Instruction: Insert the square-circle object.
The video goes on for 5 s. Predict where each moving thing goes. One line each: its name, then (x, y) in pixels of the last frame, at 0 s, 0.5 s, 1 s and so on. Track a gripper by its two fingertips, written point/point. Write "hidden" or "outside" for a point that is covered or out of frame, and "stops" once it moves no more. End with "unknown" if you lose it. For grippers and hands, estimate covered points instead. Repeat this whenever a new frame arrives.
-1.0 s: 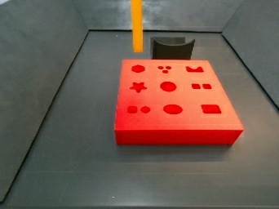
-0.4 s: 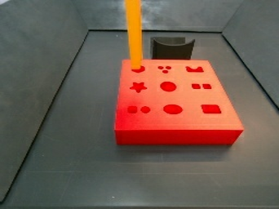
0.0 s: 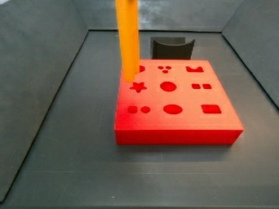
orange square-circle peg: (129, 24) (133, 35) (134, 46) (137, 51) (140, 56) (143, 63) (144, 71) (142, 79) (140, 91) (145, 96) (146, 92)
red block with shaped holes: (173, 99) (173, 99) (173, 99) (173, 99) (173, 99) (173, 99) (173, 99) (172, 98) (172, 98) (177, 98) (178, 97)
gripper: outside (144, 12)/(122, 8) (142, 25)/(127, 18) (139, 36)/(132, 26) (140, 40)/(141, 30) (145, 47)/(146, 37) (142, 58)/(143, 47) (143, 65)/(144, 54) (140, 83)/(141, 69) (146, 87)/(146, 74) (145, 84)/(148, 72)

